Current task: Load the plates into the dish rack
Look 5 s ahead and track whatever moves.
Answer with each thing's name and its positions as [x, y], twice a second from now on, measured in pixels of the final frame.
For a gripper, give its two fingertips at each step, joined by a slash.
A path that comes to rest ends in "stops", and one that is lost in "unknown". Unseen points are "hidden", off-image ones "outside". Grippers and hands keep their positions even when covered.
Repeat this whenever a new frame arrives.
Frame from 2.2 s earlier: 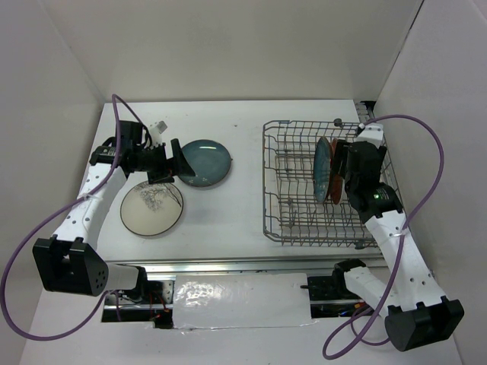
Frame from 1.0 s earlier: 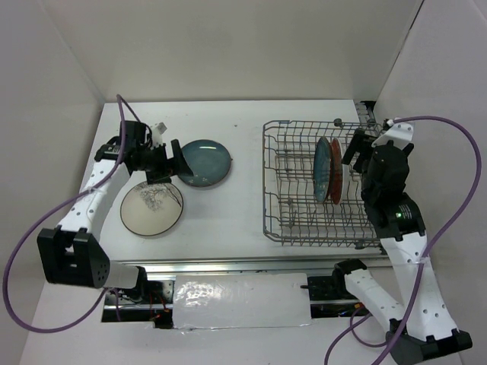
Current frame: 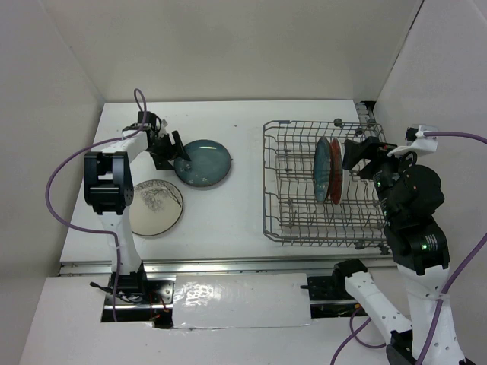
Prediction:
teal plate with white blossom pattern: [202, 163] [212, 160] [210, 157] [204, 137] [210, 140] [211, 141] [255, 136] [293, 138] hidden hidden hidden
robot's left gripper: [173, 168]/[189, 160] [189, 163]/[189, 163] [184, 156]/[184, 156] [173, 130]/[173, 130] [180, 133]/[180, 133] [179, 134]/[180, 134] [157, 138]/[171, 131] [146, 141]/[163, 133] [146, 144]/[163, 136] stops
robot's right gripper: [346, 139]/[375, 144] [345, 140]/[373, 146] [321, 137]/[349, 135] [267, 146]/[291, 136] [244, 140]/[264, 133] [243, 137]/[243, 137] [287, 136]/[287, 136] [313, 139]/[313, 139] [317, 156]/[317, 156] [317, 167]/[317, 167] [319, 167]/[319, 167]

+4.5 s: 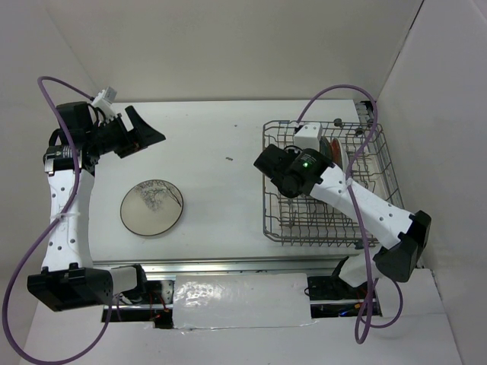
cream plate with tree pattern: [152, 208] [152, 208] [152, 208] [152, 208] [152, 208] [152, 208] [152, 208] [152, 208] [156, 201] [158, 194] [156, 188]
robot's left gripper: [147, 144]/[164, 136] [149, 144]/[165, 136] [150, 145]/[166, 137] [150, 146]/[166, 138] [146, 161]/[163, 150] [129, 187]/[146, 170] [117, 219]/[129, 196] [133, 235]/[140, 213] [145, 227]/[148, 209] [144, 216]/[145, 214] [140, 204]/[140, 202]
robot's right gripper: [317, 167]/[317, 167] [319, 167]/[319, 167] [318, 173]/[318, 173] [311, 172]/[324, 173] [300, 161]/[323, 161] [255, 157]/[283, 154] [232, 168]/[260, 162] [229, 174]/[257, 168] [228, 175]/[255, 169] [224, 176]/[252, 170] [218, 175]/[245, 167]

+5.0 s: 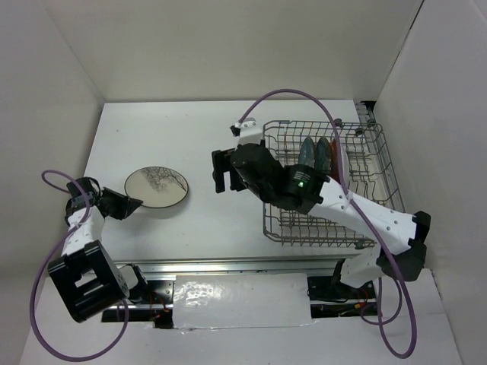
cream plate with tree pattern: [156, 187] [160, 167] [168, 156] [175, 149] [186, 150] [229, 144] [277, 142] [285, 155] [290, 166] [290, 169] [291, 170]
robot's left gripper: [140, 202]/[140, 201] [138, 182]/[139, 181] [142, 165]/[143, 164] [146, 160]/[146, 159] [146, 159]/[146, 158] [140, 157]/[149, 146] [138, 160]/[148, 147] stops
robot's right gripper: [214, 174]/[242, 167] [204, 179]/[229, 171] [207, 163]/[230, 158] [199, 148]/[220, 146] [203, 144]/[203, 144] [244, 144]/[244, 144] [305, 144]/[305, 144] [306, 158]/[306, 158] [299, 166]/[299, 166] [295, 168]/[299, 168] [286, 166]/[308, 166]

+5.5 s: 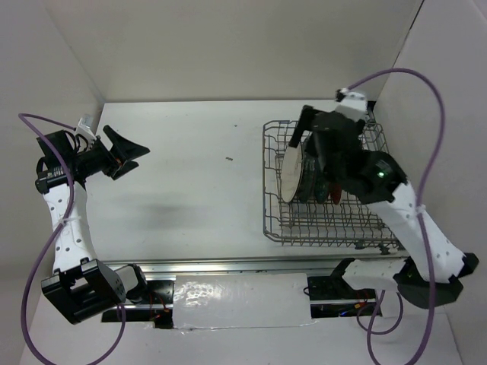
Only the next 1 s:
robot's left gripper: [138, 163]/[148, 149] [138, 162]/[148, 149] [150, 127]/[165, 124]
robot's right gripper: [298, 129]/[330, 137] [356, 114]/[383, 134] [342, 123]/[370, 141]

